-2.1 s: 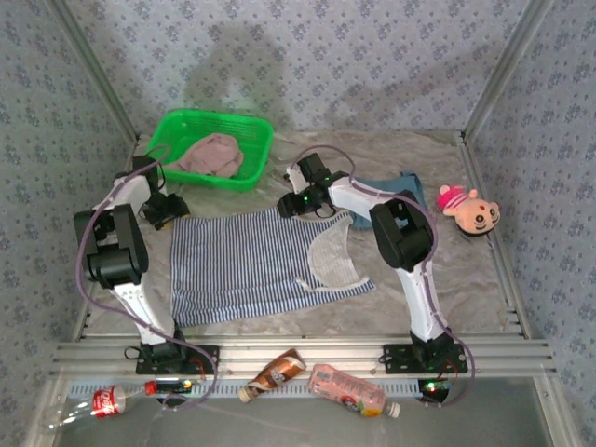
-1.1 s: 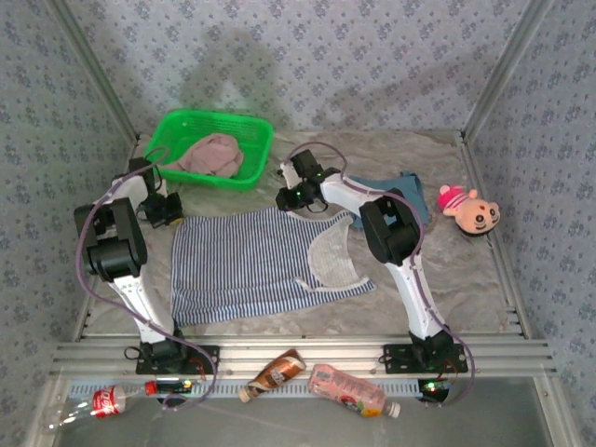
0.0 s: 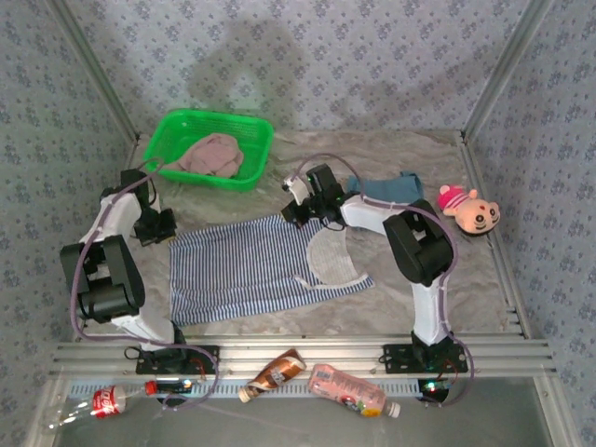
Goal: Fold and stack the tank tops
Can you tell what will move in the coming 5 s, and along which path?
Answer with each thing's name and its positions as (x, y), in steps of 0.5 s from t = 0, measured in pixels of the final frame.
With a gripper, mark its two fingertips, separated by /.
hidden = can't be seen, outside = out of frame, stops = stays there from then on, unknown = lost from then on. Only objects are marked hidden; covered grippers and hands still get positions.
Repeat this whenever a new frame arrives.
blue and white striped tank top: (262, 268) (262, 275) (263, 278) (265, 280) (266, 281) (266, 282) (266, 283) (265, 287) stops
robot's left gripper: (170, 238)/(170, 238) (171, 259)/(171, 259) (171, 266)/(171, 266) (172, 282)/(176, 280) (169, 271)/(181, 263) (189, 260)/(196, 256) (179, 264)/(185, 261) (171, 266)/(171, 266) (159, 263)/(167, 261) (188, 267)/(198, 263) (183, 283)/(192, 279)
robot's right gripper: (282, 214)/(283, 213) (284, 243)/(285, 242) (286, 251)/(287, 250) (291, 260)/(293, 257) (295, 264)/(300, 258) (277, 255)/(282, 248) (282, 266)/(286, 260) (290, 276)/(292, 273) (292, 277)/(294, 273) (316, 232)/(324, 230) (328, 229)/(338, 228)

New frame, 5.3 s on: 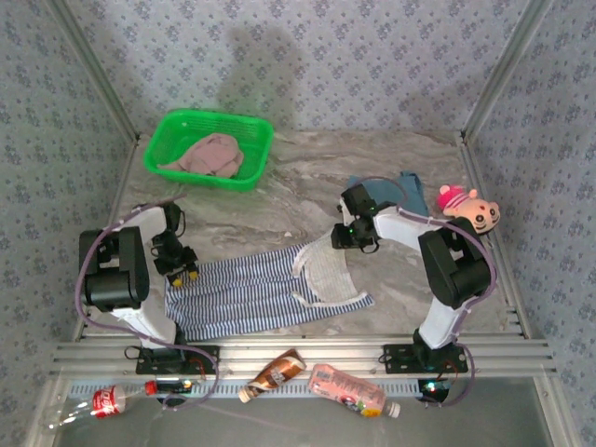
blue and white striped tank top: (267, 290) (267, 290) (267, 290) (266, 289) (263, 289) (260, 289) (258, 289) (257, 282) (255, 266) (260, 253) (260, 253)
robot's left gripper: (182, 284)/(191, 280) (182, 283)/(191, 278) (182, 284)/(191, 279) (183, 284)/(192, 279) (183, 284)/(192, 280) (176, 282)/(185, 277) (177, 281)/(188, 276) (186, 287)/(196, 281) (192, 297)/(202, 290) (186, 286)/(198, 277) (171, 285)/(187, 273)
robot's right gripper: (337, 243)/(346, 243) (332, 227)/(344, 227) (323, 221)/(332, 220) (335, 242)/(342, 240) (338, 249)/(343, 247) (329, 236)/(333, 235) (325, 244)/(328, 243) (321, 251)/(324, 250) (305, 214)/(309, 213) (302, 194)/(306, 191) (286, 204)/(297, 196)

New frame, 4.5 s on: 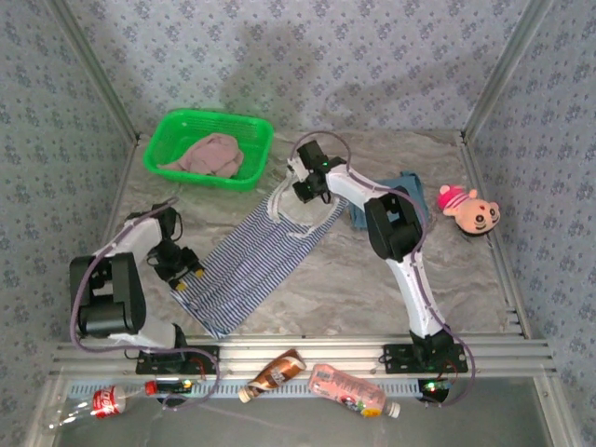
blue and white striped tank top: (260, 253) (260, 253) (261, 253) (261, 252) (264, 248) (268, 243) (273, 237) (280, 233) (283, 228) stops
robot's left gripper: (186, 286)/(198, 277) (171, 285)/(187, 273) (173, 295)/(187, 282) (180, 294)/(189, 285) (183, 291)/(188, 286) (179, 275)/(180, 274) (198, 243)/(200, 242) (228, 218)/(230, 217) (238, 210)/(245, 207) (234, 207)/(247, 201) (226, 234)/(241, 229)
robot's right gripper: (302, 194)/(305, 192) (287, 204)/(298, 195) (236, 287)/(246, 272) (206, 332)/(216, 313) (217, 323)/(221, 315) (211, 311)/(212, 310) (239, 276)/(240, 275) (269, 251)/(270, 250) (289, 249)/(292, 248) (298, 227)/(302, 225) (294, 237)/(306, 231)

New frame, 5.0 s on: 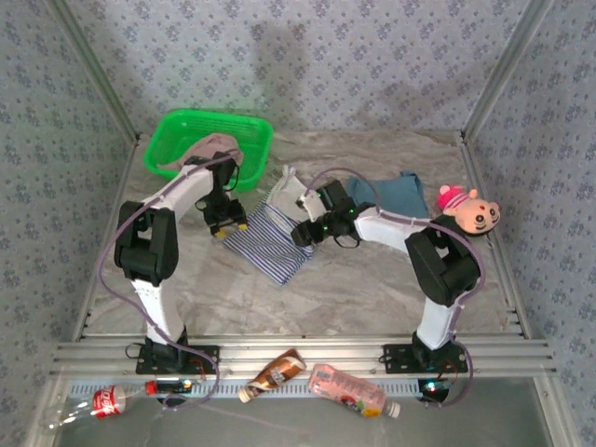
blue and white striped tank top: (286, 225) (286, 225) (288, 221) (288, 221) (287, 221) (287, 221) (285, 225) (265, 249) (252, 266) (265, 255) (278, 244)
robot's left gripper: (226, 235)/(241, 230) (221, 250)/(237, 246) (216, 254)/(231, 252) (218, 244)/(234, 239) (227, 246)/(242, 239) (225, 254)/(239, 248) (233, 248)/(233, 248) (202, 256)/(202, 256) (189, 252)/(189, 252) (220, 226)/(220, 226) (247, 204)/(248, 203)
robot's right gripper: (294, 238)/(306, 231) (302, 244)/(304, 242) (308, 237)/(312, 235) (303, 225)/(317, 214) (276, 279)/(284, 259) (281, 281)/(285, 267) (283, 270)/(284, 268) (256, 295)/(256, 293) (234, 294)/(235, 293) (269, 259)/(269, 258) (293, 245)/(294, 244)

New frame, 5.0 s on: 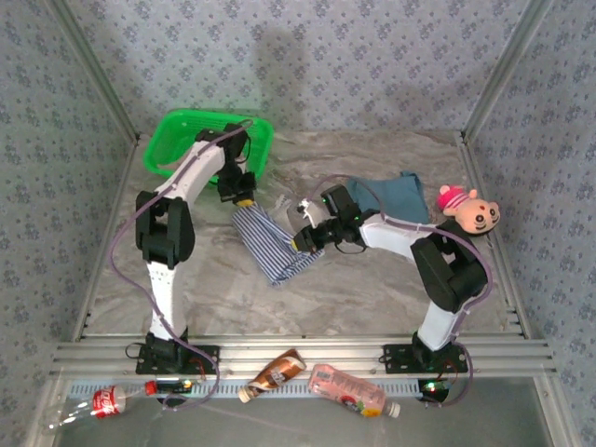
blue and white striped tank top: (278, 244) (284, 235) (293, 234) (294, 234) (292, 237) (297, 244) (297, 246) (296, 248) (295, 249) (310, 235) (336, 215)
robot's left gripper: (247, 204)/(247, 204) (266, 200)/(268, 200) (263, 187)/(275, 184) (263, 207)/(277, 205) (261, 225)/(274, 225) (261, 244)/(274, 243) (252, 245)/(267, 242) (248, 243)/(263, 238) (260, 250)/(272, 246) (277, 237)/(286, 234) (304, 215)/(314, 211)
robot's right gripper: (293, 245)/(294, 244) (307, 243)/(309, 243) (327, 237)/(333, 235) (322, 222)/(332, 218) (304, 257)/(315, 254) (319, 248)/(335, 244) (328, 257)/(348, 258) (328, 257)/(339, 257) (324, 257)/(327, 256) (332, 234)/(333, 233) (356, 206)/(358, 205)

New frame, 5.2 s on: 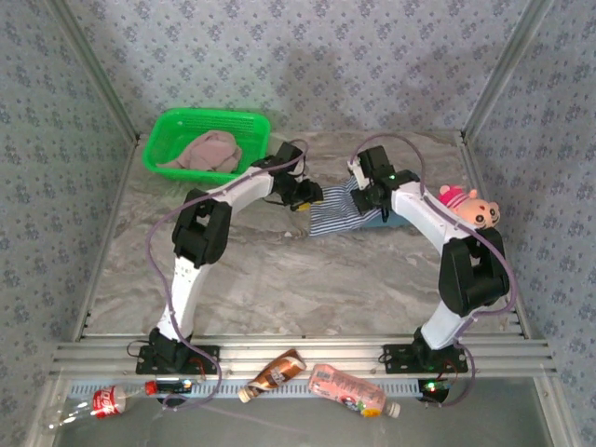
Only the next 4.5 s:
blue and white striped tank top: (346, 208) (365, 199) (375, 197) (380, 200) (385, 203) stops
pink tank top: (208, 154) (208, 154) (208, 154) (208, 154) (208, 154) (208, 154) (208, 154) (209, 153) (208, 133) (263, 185)
robot's left gripper: (309, 207)/(321, 202) (305, 204)/(318, 198) (299, 193)/(313, 187) (297, 201)/(311, 195) (281, 197)/(296, 191) (209, 154)/(228, 149) (200, 159)/(220, 155) (211, 157)/(212, 157) (200, 110)/(200, 110) (251, 154)/(251, 154)
robot's right gripper: (365, 198)/(366, 198) (383, 186)/(384, 186) (399, 182)/(400, 181) (412, 192)/(417, 190) (414, 195)/(430, 191) (380, 180)/(407, 176) (348, 195)/(378, 191) (351, 194)/(382, 190) (338, 188)/(366, 186) (323, 201)/(350, 194)

